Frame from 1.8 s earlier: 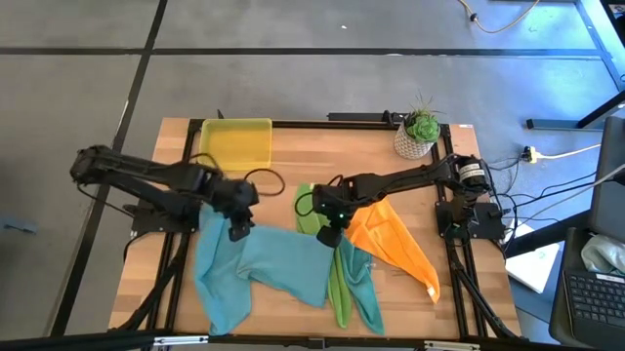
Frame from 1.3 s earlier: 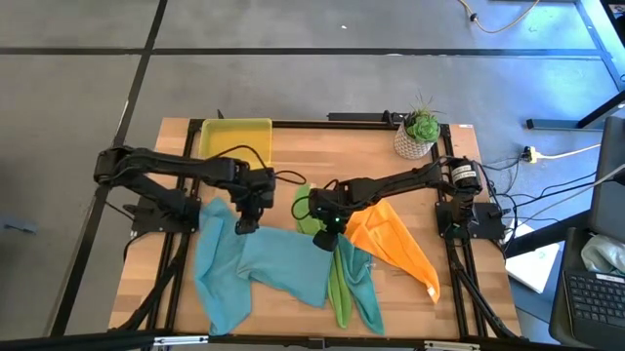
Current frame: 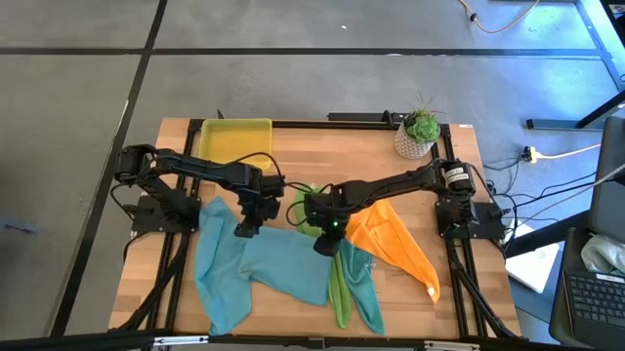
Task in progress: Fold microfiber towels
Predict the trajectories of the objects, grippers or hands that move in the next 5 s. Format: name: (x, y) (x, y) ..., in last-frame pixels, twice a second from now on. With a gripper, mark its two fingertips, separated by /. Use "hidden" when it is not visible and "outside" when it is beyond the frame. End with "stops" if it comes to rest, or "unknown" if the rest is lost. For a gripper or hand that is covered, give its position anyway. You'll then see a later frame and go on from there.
light blue microfiber towel: (287, 262) (290, 259) (291, 258) (291, 257) (292, 255) (292, 255) (292, 257) (294, 253) (296, 247) stops
robot's left gripper: (261, 226)/(258, 233) (270, 225)/(267, 232) (269, 223)/(266, 230) (263, 223)/(260, 229) (265, 215)/(262, 222) (269, 216)/(266, 222) (264, 225)/(261, 231) (264, 218)/(261, 225) (264, 212)/(261, 219) (264, 202)/(262, 210) (282, 203)/(279, 211)
robot's right gripper: (327, 252)/(327, 252) (333, 243)/(333, 243) (331, 243)/(331, 242) (331, 242)/(331, 241) (331, 239)/(331, 239) (332, 239)/(332, 239) (331, 238)/(331, 238) (331, 238)/(331, 237) (340, 230)/(340, 230) stops

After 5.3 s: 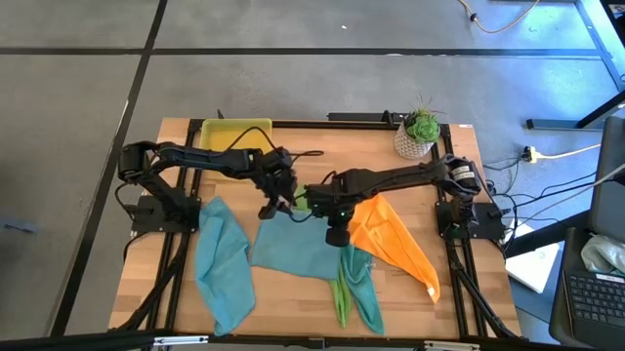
light blue microfiber towel: (297, 244) (296, 241) (297, 239) (298, 236) (298, 236) (298, 236) (298, 236) (298, 236) (295, 232) (288, 223) (281, 214)
robot's left gripper: (296, 207)/(293, 214) (306, 210)/(301, 217) (315, 212)/(310, 219) (319, 215)/(314, 222) (301, 208)/(297, 214) (286, 206)/(283, 213) (273, 202)/(271, 208) (269, 209)/(269, 209) (260, 210)/(260, 210) (246, 210)/(246, 210) (239, 208)/(239, 208)
robot's right gripper: (334, 227)/(334, 227) (325, 225)/(325, 225) (325, 225)/(325, 225) (323, 220)/(323, 219) (327, 225)/(327, 225) (328, 228)/(328, 228) (329, 228)/(329, 228) (328, 227)/(328, 226) (328, 218)/(329, 217) (325, 210)/(326, 209) (316, 199)/(317, 197)

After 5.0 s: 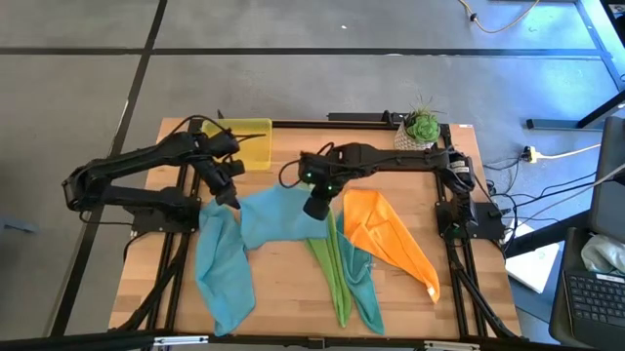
light blue microfiber towel: (281, 214) (277, 216) (279, 216) (279, 216) (280, 216) (283, 215) (285, 216) (286, 219) (289, 230) (299, 247) (298, 246)
robot's left gripper: (239, 208)/(239, 208) (233, 209)/(233, 209) (239, 209)/(239, 209) (244, 206)/(244, 206) (246, 204)/(246, 204) (256, 201)/(256, 201) (259, 204)/(259, 204) (255, 211)/(255, 211) (235, 238)/(236, 238) (243, 244)/(243, 244) (273, 227)/(273, 227)
robot's right gripper: (316, 199)/(317, 197) (311, 195)/(319, 184) (269, 212)/(275, 201) (261, 226)/(269, 219) (247, 225)/(257, 221) (251, 223)/(261, 220) (252, 234)/(261, 231) (271, 258)/(272, 257) (310, 267)/(310, 267) (326, 262)/(326, 261) (322, 250)/(322, 250)

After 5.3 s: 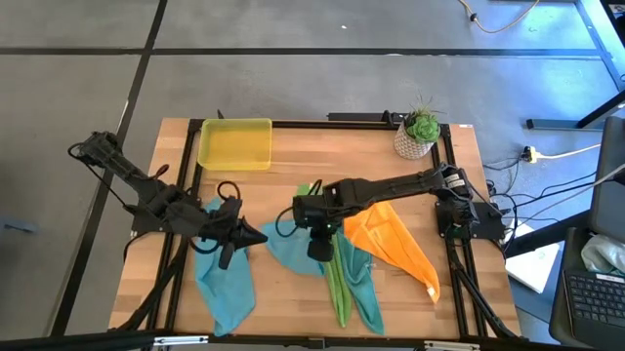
light blue microfiber towel: (298, 246) (299, 246) (287, 226) (291, 187) (291, 183) (290, 180) (290, 176) (290, 174) (293, 175) stops
robot's left gripper: (268, 239)/(268, 239) (277, 236)/(277, 238) (276, 225)/(276, 232) (265, 193)/(266, 203) (279, 192)/(281, 201) (264, 179)/(267, 187) (264, 186)/(268, 194) (270, 183)/(274, 191) (270, 173)/(277, 189) (268, 160)/(277, 179) (275, 160)/(282, 180)
robot's right gripper: (314, 241)/(314, 240) (309, 237)/(309, 236) (296, 213)/(296, 212) (293, 168)/(293, 168) (293, 161)/(293, 160) (293, 159)/(293, 158) (293, 153)/(294, 153) (296, 156)/(297, 155) (299, 158)/(299, 157) stops

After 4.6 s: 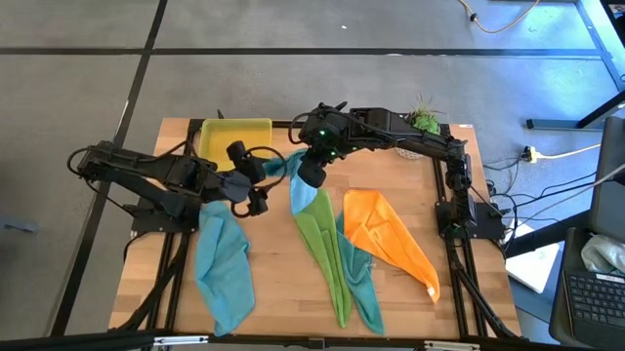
light blue microfiber towel: (296, 177) (297, 175) (303, 178) stops
robot's left gripper: (269, 161)/(277, 181) (279, 161)/(286, 181) (287, 171)/(294, 190) (279, 168)/(287, 186) (280, 178)/(283, 186) (278, 188)/(279, 189) (283, 183)/(288, 192) (276, 171)/(285, 186) (269, 164)/(280, 179) (274, 167)/(284, 181) (279, 180)/(286, 191)

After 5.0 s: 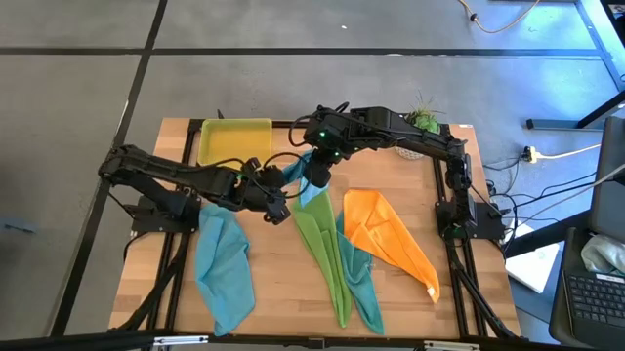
robot's left gripper: (279, 180)/(286, 191) (280, 181)/(287, 190) (282, 188)/(282, 188) (277, 195)/(277, 195) (290, 182)/(290, 184) (284, 181)/(284, 181) (273, 182)/(273, 183) (277, 164)/(277, 165) (289, 182)/(296, 193) (300, 162)/(308, 174) (301, 160)/(310, 172)

